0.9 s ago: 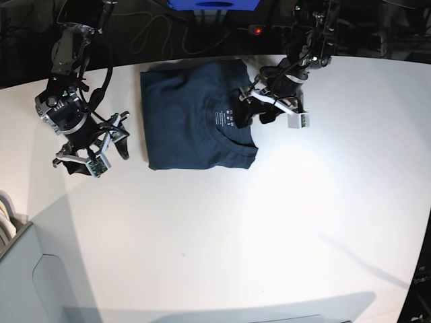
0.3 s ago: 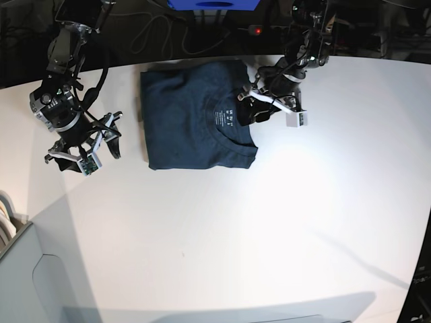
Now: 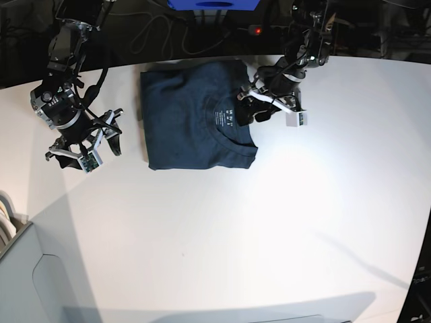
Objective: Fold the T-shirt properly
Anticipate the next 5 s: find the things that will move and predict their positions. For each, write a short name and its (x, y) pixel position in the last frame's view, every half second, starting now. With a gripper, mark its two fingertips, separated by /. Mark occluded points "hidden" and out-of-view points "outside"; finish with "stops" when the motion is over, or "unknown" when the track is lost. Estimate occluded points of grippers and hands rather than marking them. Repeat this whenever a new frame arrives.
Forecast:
dark blue T-shirt: (196, 116) (196, 116) (199, 121) (186, 130) (169, 131) (162, 130) stops
robot's left gripper: (268, 125)/(253, 128) (253, 124)/(246, 125) (253, 136)/(251, 136) (221, 170)/(219, 169) (181, 179)/(180, 177) (169, 180)/(169, 178) (169, 203)/(169, 182) (185, 249)/(180, 218) (336, 199)/(321, 190) (356, 145)/(356, 145) (356, 140)/(356, 140)
robot's right gripper: (111, 161)/(86, 173) (110, 159)/(86, 171) (72, 168)/(45, 176) (29, 148)/(3, 147) (35, 135)/(9, 133) (36, 134)/(11, 133) (37, 135)/(12, 134) (55, 141)/(29, 142) (145, 125)/(144, 125) (175, 109)/(174, 110) (173, 114)/(172, 115)

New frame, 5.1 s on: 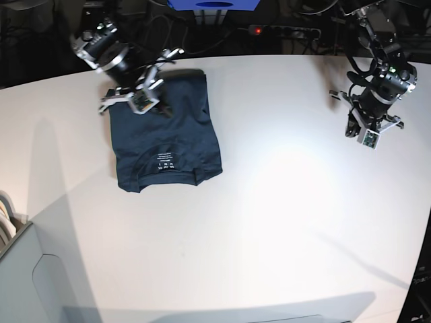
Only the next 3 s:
robot's left gripper: (356, 140)/(356, 140) (355, 135)/(355, 135) (354, 130)/(354, 130) (353, 125)/(353, 125) (354, 118)/(354, 118) (365, 81)/(365, 81) outside
robot's right gripper: (158, 121)/(158, 122) (111, 119)/(111, 120) (104, 118)/(103, 118) (92, 111)/(91, 111) (107, 106)/(106, 106) (76, 57)/(75, 57) (112, 10)/(111, 10)

